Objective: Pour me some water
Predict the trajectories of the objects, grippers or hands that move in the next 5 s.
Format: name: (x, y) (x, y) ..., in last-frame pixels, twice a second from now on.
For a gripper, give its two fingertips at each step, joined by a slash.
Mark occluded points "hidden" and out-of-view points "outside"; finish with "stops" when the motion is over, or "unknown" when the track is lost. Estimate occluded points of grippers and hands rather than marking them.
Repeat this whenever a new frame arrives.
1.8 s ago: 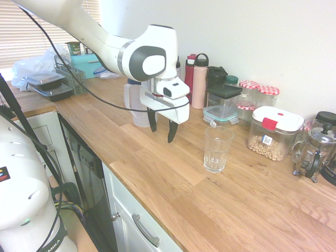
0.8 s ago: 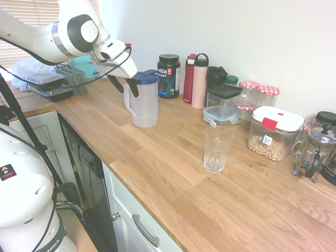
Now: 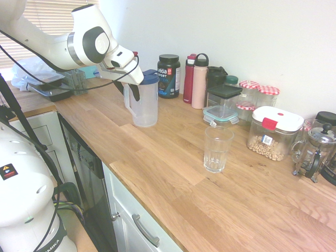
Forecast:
clear pitcher with blue lid: (143, 98) (143, 98) (139, 97) (135, 97) (129, 103) (136, 133) (148, 171) (192, 158) (217, 141) (213, 130) (208, 132)
gripper: (139, 98)/(127, 95) (136, 97)/(129, 95) (129, 95)/(128, 95) (121, 95)/(120, 94) (117, 91)/(115, 90) (120, 119)/(118, 117) (125, 165)/(123, 163) (175, 143)/(172, 141) (209, 121)/(206, 120) (208, 98)/(205, 97) (208, 103)/(205, 103)

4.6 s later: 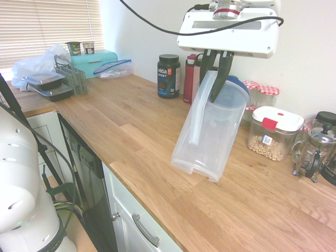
clear pitcher with blue lid: (211, 127) (208, 134) (204, 140) (201, 142) (199, 134) (183, 134) (166, 113) (157, 100) (148, 97) (144, 95) (144, 96)
gripper: (209, 95)/(206, 95) (207, 104)/(204, 104) (202, 111)/(200, 110) (209, 109)/(206, 108) (191, 110)/(188, 109) (170, 121)/(168, 120) (154, 108)/(152, 107) (144, 96)/(142, 96) (134, 90)/(133, 89) (134, 93)/(133, 92) (135, 94)/(134, 94)

